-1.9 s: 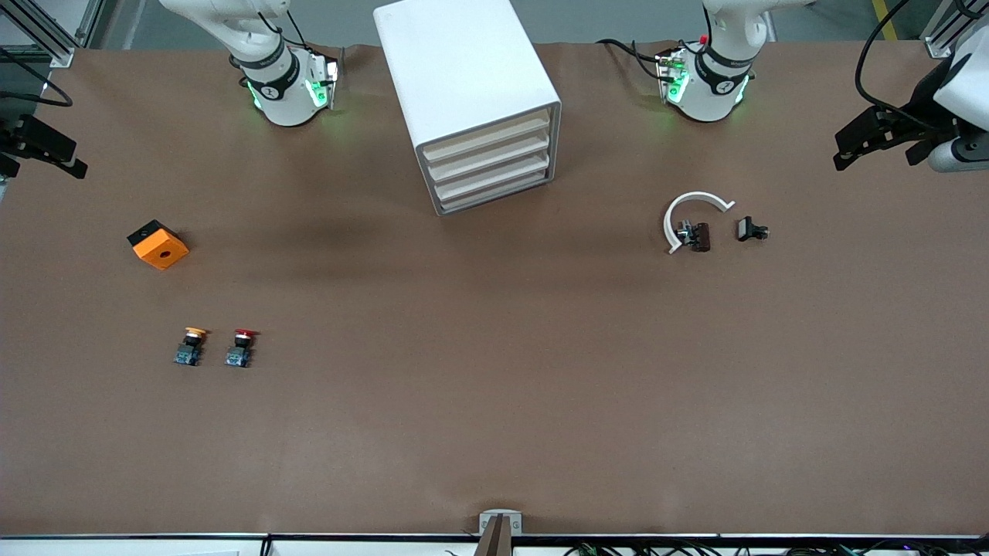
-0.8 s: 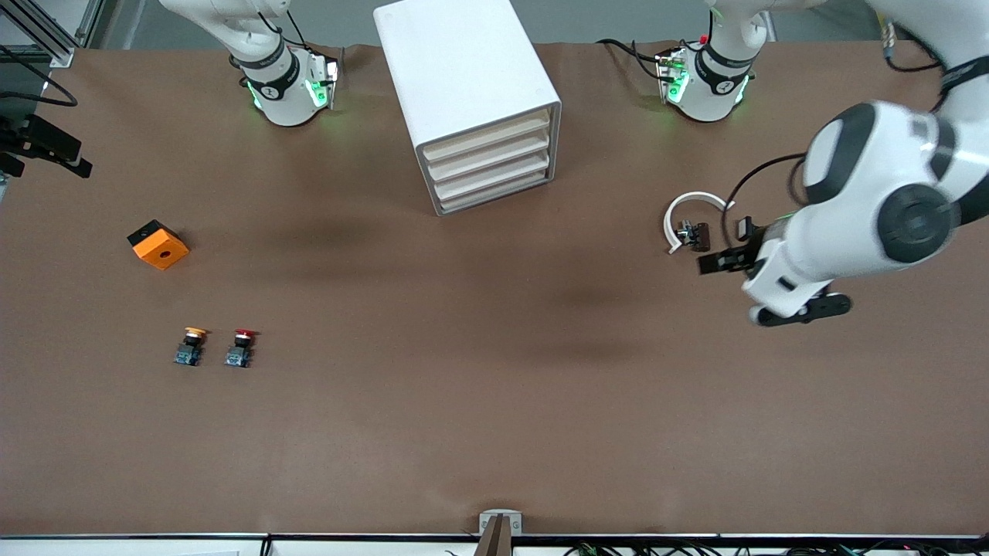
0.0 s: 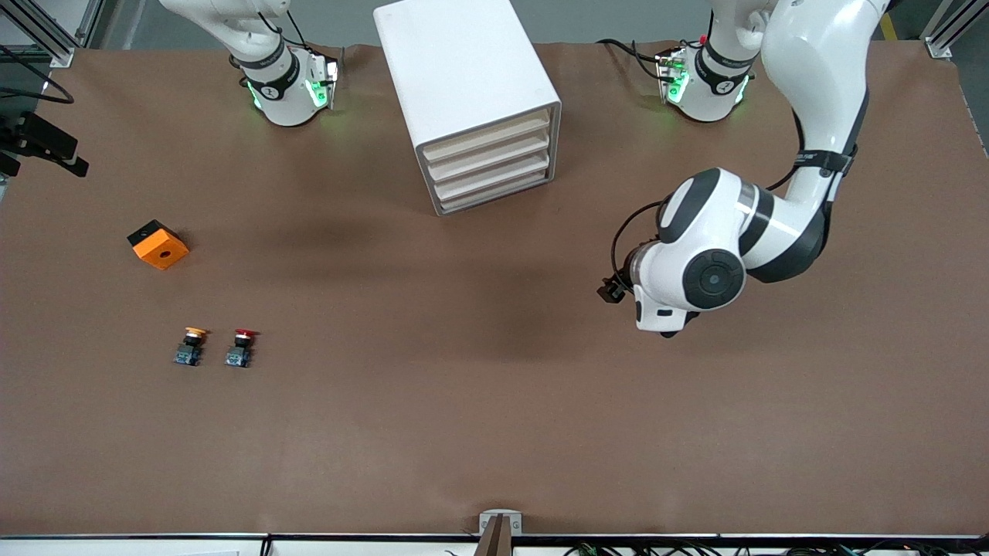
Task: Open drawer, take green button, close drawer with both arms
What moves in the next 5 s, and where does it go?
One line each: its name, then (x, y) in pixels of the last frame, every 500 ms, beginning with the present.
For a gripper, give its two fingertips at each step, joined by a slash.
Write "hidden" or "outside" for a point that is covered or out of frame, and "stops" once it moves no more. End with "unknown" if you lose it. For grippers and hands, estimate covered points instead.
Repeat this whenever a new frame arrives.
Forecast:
white drawer: (477, 142) (477, 142) (477, 142) (477, 142) (477, 142) (478, 143) (480, 148) (487, 162) (496, 187) (499, 194) (502, 201)
green push button: hidden hidden hidden hidden hidden hidden hidden (518, 170) (530, 191) (532, 198) (535, 204)
robot's left gripper: (606, 280)/(639, 247) (575, 259)/(589, 217) (560, 249)/(566, 208) (522, 216)/(523, 183) (506, 190)/(506, 173) (500, 176)/(500, 169) (500, 175)/(500, 170) (512, 206)/(512, 201) (524, 227)/(524, 222) (525, 236)/(525, 230) (534, 267)/(534, 243)
robot's right gripper: (21, 171)/(85, 172) (32, 185)/(93, 185) (72, 229)/(128, 230) (76, 237)/(130, 238) (90, 231)/(142, 242) (133, 226)/(180, 246) (193, 217)/(237, 243) (290, 199)/(332, 230) (328, 194)/(369, 225) (394, 188)/(431, 220) (456, 183)/(490, 213)

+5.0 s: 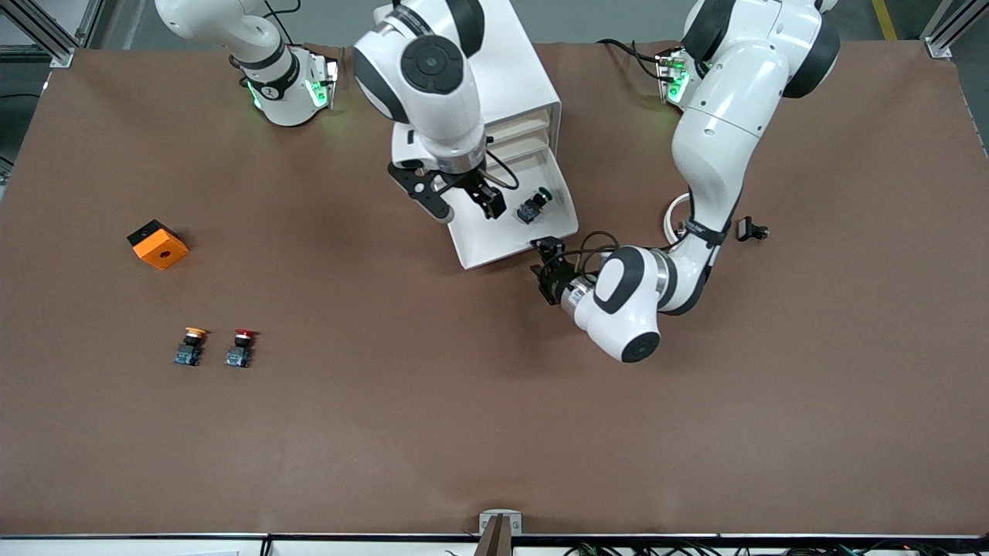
green push button: (535, 204) (535, 204) (535, 204) (535, 204) (535, 204) (535, 204) (535, 204) (536, 205) (506, 223) (434, 261) (350, 312)
robot's left gripper: (534, 266)/(534, 243) (582, 310)/(581, 270) (633, 328)/(639, 282) (673, 329)/(697, 284) (684, 303)/(729, 278) (674, 297)/(720, 275) (651, 303)/(695, 283) (614, 306)/(657, 286) (580, 322)/(621, 304) (535, 304)/(574, 292) (512, 266)/(551, 257)
robot's right gripper: (455, 183)/(490, 213) (486, 188)/(519, 216) (509, 200)/(541, 226) (513, 195)/(546, 220) (514, 198)/(545, 223) (515, 197)/(547, 220) (515, 199)/(545, 222) (524, 206)/(537, 217) (517, 220)/(532, 231) (429, 256)/(449, 265) (333, 322)/(354, 327)

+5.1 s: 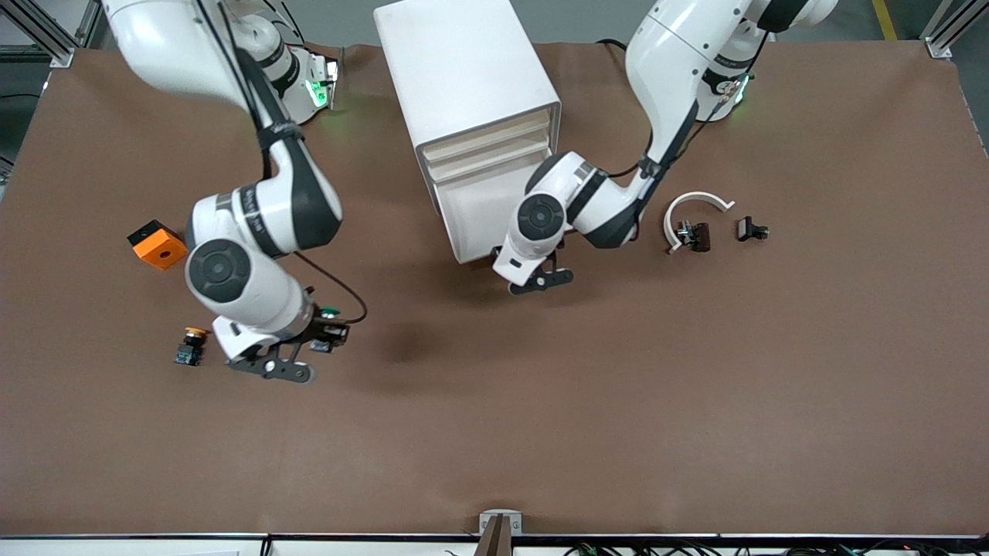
white drawer: (499, 195) (485, 160) (477, 142) stops
green push button: (324, 329) (276, 348) (279, 352) (275, 350) (286, 347) (290, 345) stops
robot's left gripper: (504, 257)/(542, 248) (483, 227)/(520, 218) (470, 200)/(506, 191) (470, 198)/(506, 188) (470, 197)/(506, 187) (531, 279)/(569, 260) (654, 305)/(696, 277) (750, 254)/(801, 227) (820, 204)/(880, 188) (826, 167)/(890, 158) (827, 162)/(892, 153)
robot's right gripper: (314, 337)/(334, 341) (266, 357)/(285, 360) (271, 359)/(289, 361) (267, 357)/(284, 360) (276, 353)/(293, 356) (283, 350)/(300, 353) (272, 349)/(308, 354) (218, 338)/(266, 341) (139, 295)/(196, 297) (69, 278)/(130, 281) (39, 265)/(102, 267)

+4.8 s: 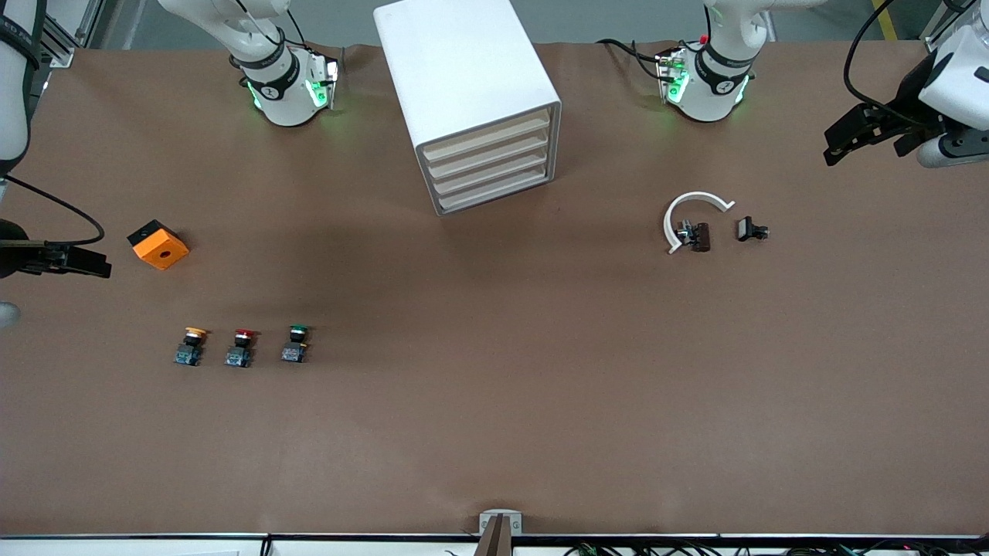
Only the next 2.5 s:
robot's right gripper: (44, 268)/(107, 271) (22, 259)/(89, 262) (19, 208)/(85, 211) (49, 173)/(110, 175) stops

